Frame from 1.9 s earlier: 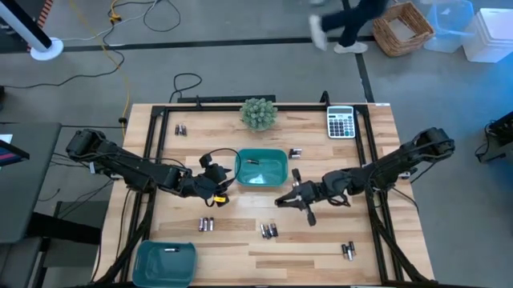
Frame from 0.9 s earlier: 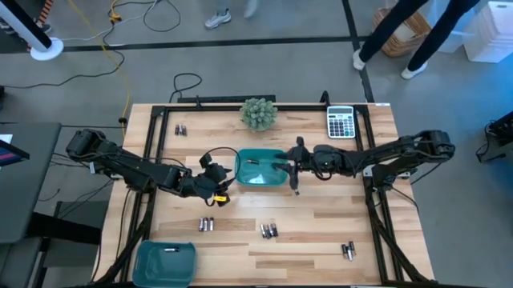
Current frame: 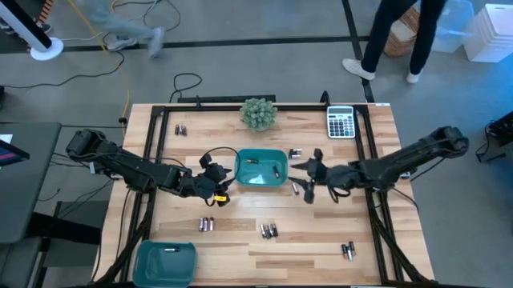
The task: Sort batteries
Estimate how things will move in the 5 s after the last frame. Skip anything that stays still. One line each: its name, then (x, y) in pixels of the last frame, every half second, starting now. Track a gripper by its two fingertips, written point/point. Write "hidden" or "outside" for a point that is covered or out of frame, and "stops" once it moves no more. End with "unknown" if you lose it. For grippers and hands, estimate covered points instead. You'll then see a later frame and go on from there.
silver and black battery: (295, 189) (295, 189) (295, 189) (294, 189) (294, 189) (295, 188) (294, 187) (290, 188) (282, 190) (269, 191) (256, 192)
robot's left gripper: (233, 170)/(236, 178) (233, 170)/(236, 178) (233, 170)/(236, 178) (233, 170)/(236, 178) (233, 170)/(236, 178) (233, 170)/(236, 178) (233, 170)/(236, 178) (233, 172)/(236, 179) (236, 174)/(239, 181) (243, 185)/(245, 193) (245, 185)/(246, 194)
robot's right gripper: (288, 179)/(291, 168) (296, 197)/(300, 187) (293, 197)/(298, 188) (293, 190)/(297, 185) (295, 188)/(296, 186) (294, 189)/(295, 187) (292, 187)/(293, 185) (288, 187)/(289, 185) (282, 192)/(283, 189) (268, 190)/(269, 188) (251, 194)/(251, 191)

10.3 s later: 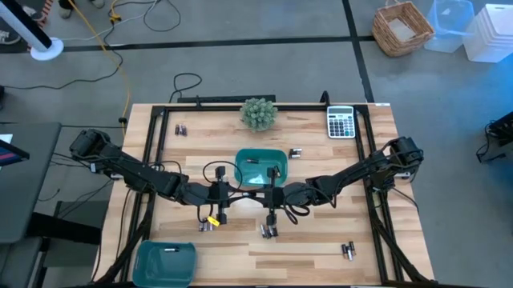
silver and black battery: (248, 194) (248, 194) (249, 194) (246, 195) (240, 198) (223, 220) (195, 247) (180, 252) (174, 256) (184, 268) (184, 268)
robot's left gripper: (246, 193)/(246, 196) (246, 193)/(247, 195) (247, 193)/(247, 195) (246, 193)/(246, 195) (239, 193)/(239, 196) (220, 220)/(219, 223) (192, 247)/(191, 249) (168, 250)/(168, 253) (167, 246)/(168, 256) (187, 230)/(188, 240) (210, 196)/(213, 206)
robot's right gripper: (247, 195)/(247, 192) (247, 195)/(247, 192) (247, 196)/(248, 190) (247, 198)/(248, 187) (249, 197)/(250, 185) (249, 196)/(250, 185) (249, 195)/(250, 184) (249, 195)/(251, 184) (250, 195)/(251, 183) (250, 195)/(251, 183) (257, 188)/(259, 177)

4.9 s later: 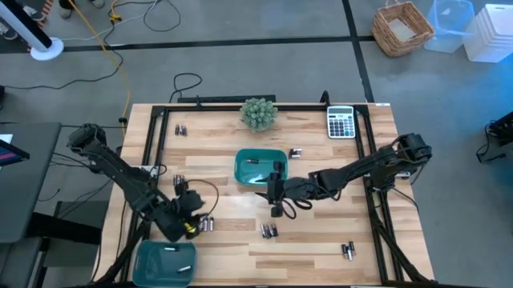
silver and black battery: (184, 269) (183, 263) (182, 257) (181, 252) stops
robot's left gripper: (206, 203)/(209, 212) (221, 201)/(222, 211) (215, 209)/(218, 221) (213, 215)/(218, 221) (213, 219)/(217, 225) (211, 218)/(216, 224) stops
robot's right gripper: (255, 191)/(256, 180) (267, 175)/(269, 164) stops

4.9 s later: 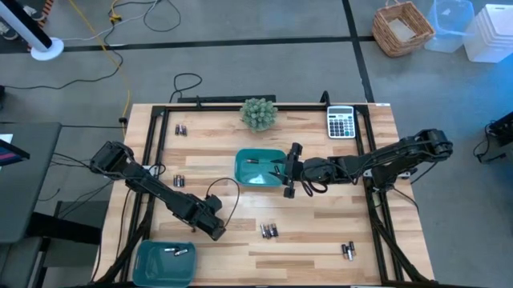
silver and black battery: (181, 252) (181, 252) (181, 252) (181, 252) (181, 252) hidden hidden hidden hidden (190, 244) (188, 247)
silver and black battery: hidden hidden hidden hidden hidden (178, 261) hidden hidden (194, 251) stops
dark teal plastic bin: (164, 264) (164, 264) (164, 264) (164, 264) (164, 264) (165, 263) (170, 261) stops
robot's left gripper: (211, 219)/(214, 223) (212, 220)/(213, 222) (213, 219)/(214, 221) (213, 221)/(214, 223) (191, 246)/(192, 248) (181, 252)/(185, 256) (193, 235)/(197, 240) (187, 239)/(191, 244) (187, 238)/(190, 244) (209, 220)/(209, 221) (207, 235)/(207, 235)

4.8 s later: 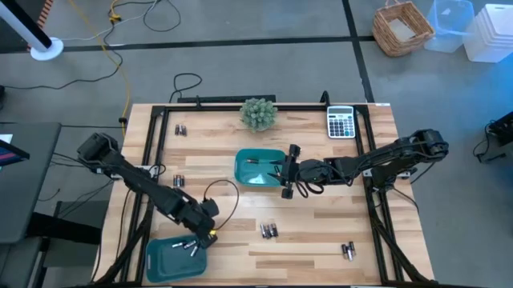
silver and black battery: (190, 244) (184, 250) (183, 251) (181, 252) (181, 252) (181, 252) (181, 252) (181, 252) (181, 252) (181, 252) hidden
silver and black battery: (179, 244) (174, 250) (172, 250) (170, 250) (170, 250) (170, 250) (170, 250) (170, 250) (170, 250) (170, 250) hidden
silver and black battery: (194, 251) (189, 258) (189, 260) (188, 262) (188, 262) (188, 262) (188, 262) (188, 262) (188, 262) (188, 262) hidden
dark teal plastic bin: (176, 258) (169, 263) (167, 264) stops
robot's left gripper: (210, 231)/(210, 231) (201, 241)/(202, 241) (197, 246)/(197, 246) (204, 229)/(207, 232) (204, 216)/(210, 221) (202, 216)/(210, 222) (202, 218)/(209, 224) (202, 220)/(210, 226) (203, 221)/(208, 225) (205, 221)/(206, 223) (210, 221)/(211, 223)

